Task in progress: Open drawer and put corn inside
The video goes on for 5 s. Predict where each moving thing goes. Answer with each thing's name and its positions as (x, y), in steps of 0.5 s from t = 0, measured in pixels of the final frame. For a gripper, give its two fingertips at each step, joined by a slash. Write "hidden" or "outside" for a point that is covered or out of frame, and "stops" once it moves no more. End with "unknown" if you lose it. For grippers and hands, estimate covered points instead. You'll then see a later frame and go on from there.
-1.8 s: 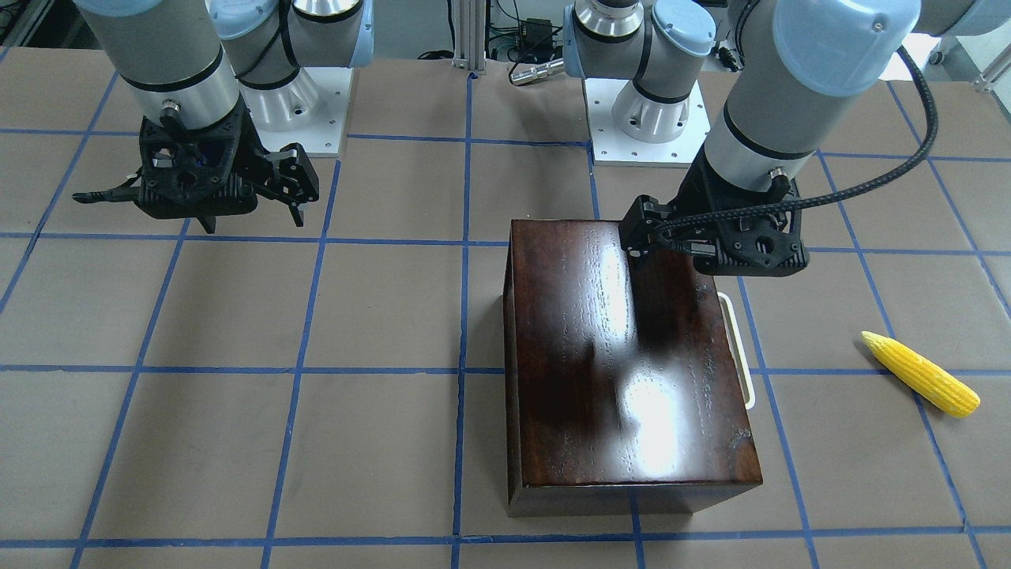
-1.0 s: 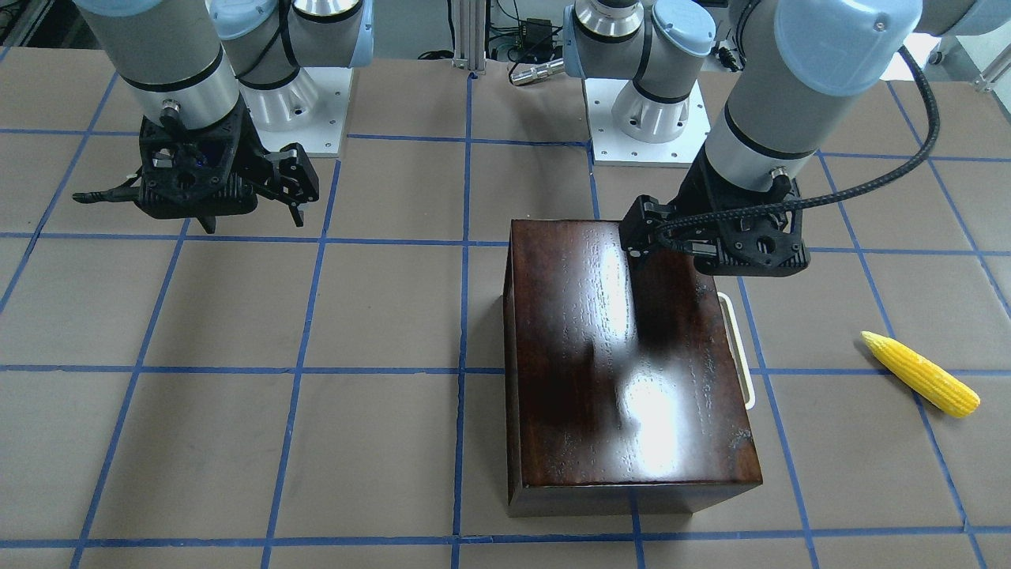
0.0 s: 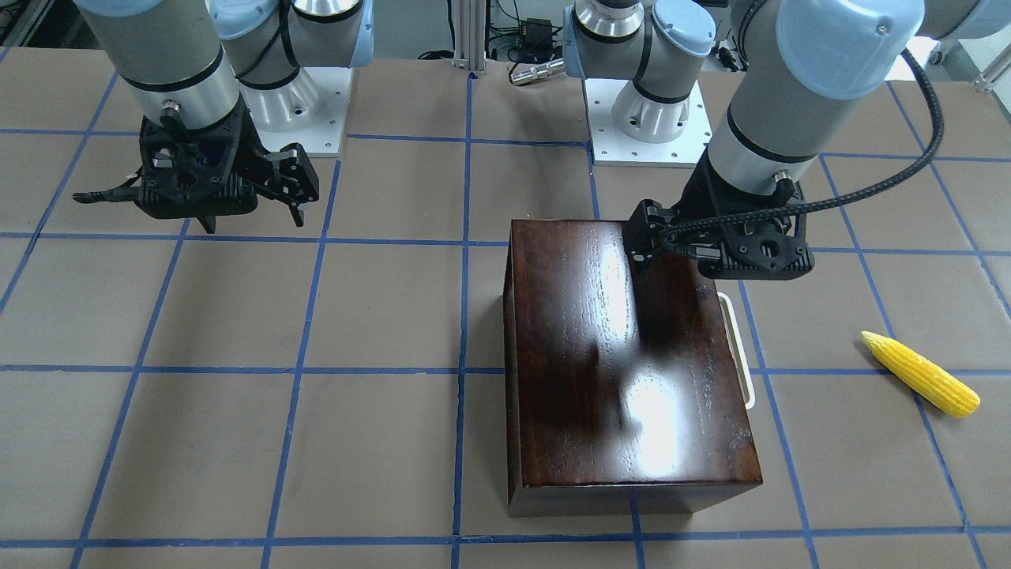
robot's left gripper: (715, 269)/(640, 269) (717, 272)/(642, 273) (761, 274)/(688, 280) (839, 285)/(770, 289) (879, 309)/(815, 304) (862, 342)/(805, 328) (833, 357)/(780, 343) (804, 362)/(754, 347) (789, 372)/(741, 356) (776, 378)/(729, 361) (773, 382)/(727, 366)

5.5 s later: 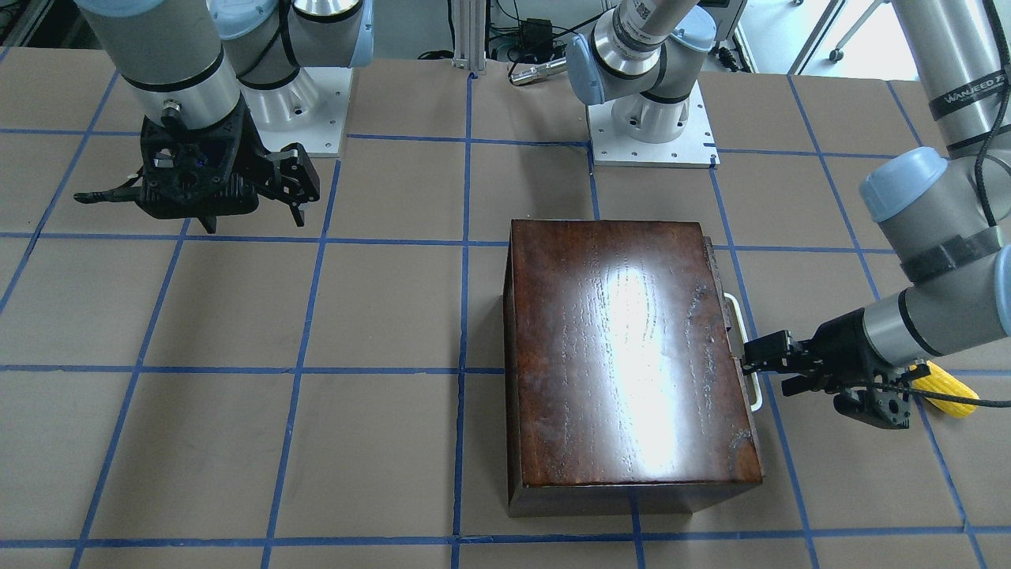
wooden drawer with white handle: (633, 364) (640, 364) (647, 364) (653, 364) (660, 364) (671, 364) (682, 364) (691, 364) (697, 364) (707, 364) (721, 364)
robot's left gripper: (778, 388)/(732, 372) (786, 390)/(738, 374) (793, 389)/(744, 372) (805, 392)/(754, 372) (811, 394)/(759, 373) (822, 398)/(769, 376) (837, 399)/(784, 376) (845, 400)/(791, 376) (849, 401)/(794, 378) (866, 400)/(811, 376) (880, 397)/(825, 373)

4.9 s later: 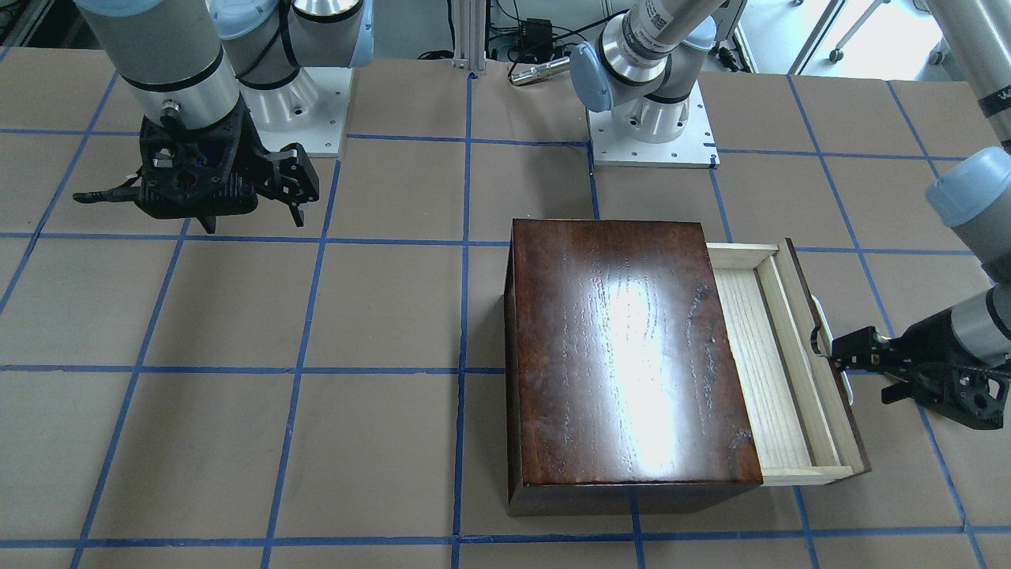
yellow corn cob: hidden (923, 375) (923, 375) (923, 375) (923, 375) (923, 375) (923, 375) (923, 375) (924, 374) (934, 371) (955, 363)
robot's left gripper: (879, 397)/(824, 373) (884, 394)/(828, 371) (899, 380)/(840, 362) (976, 363)/(916, 357) (1005, 347)/(956, 359) (982, 345)/(944, 367) (966, 348)/(933, 373) (953, 359)/(921, 384) (943, 367)/(915, 389) (941, 376)/(927, 387) (979, 379)/(962, 389)

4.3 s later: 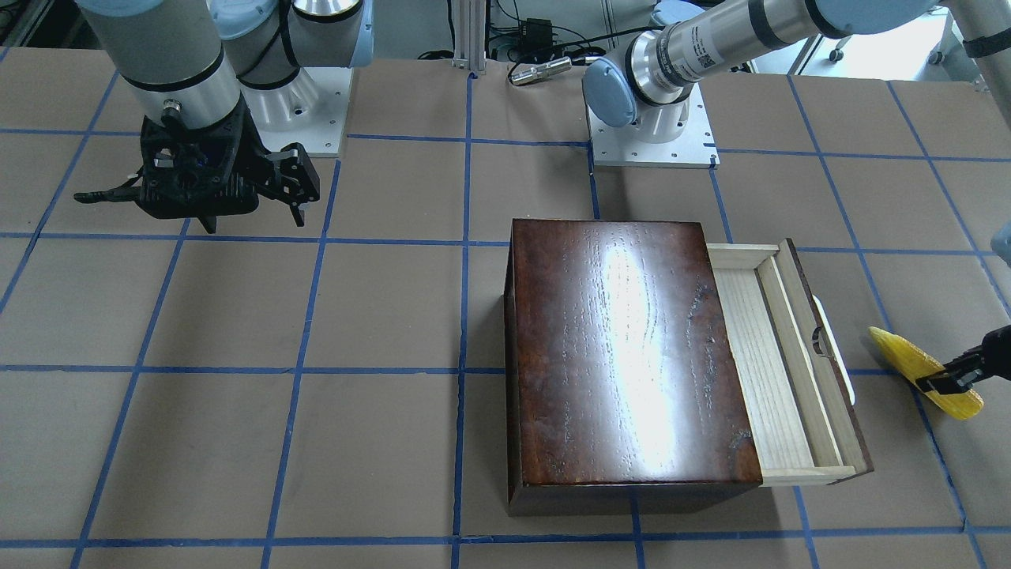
yellow corn cob: (927, 373) (948, 365) (970, 358) (929, 361) (869, 368) (808, 374) (794, 380) (783, 391) (780, 398) (788, 397) (791, 397)
robot's left gripper: (937, 375)/(922, 386) (965, 379)/(949, 389) (997, 370)/(976, 378) (967, 374)/(947, 376) (851, 384)/(830, 383) (809, 386)/(789, 381) (795, 392)/(777, 388) (796, 395)/(769, 390) (829, 388)/(761, 376) (843, 374)/(767, 369) (780, 359)/(701, 359)

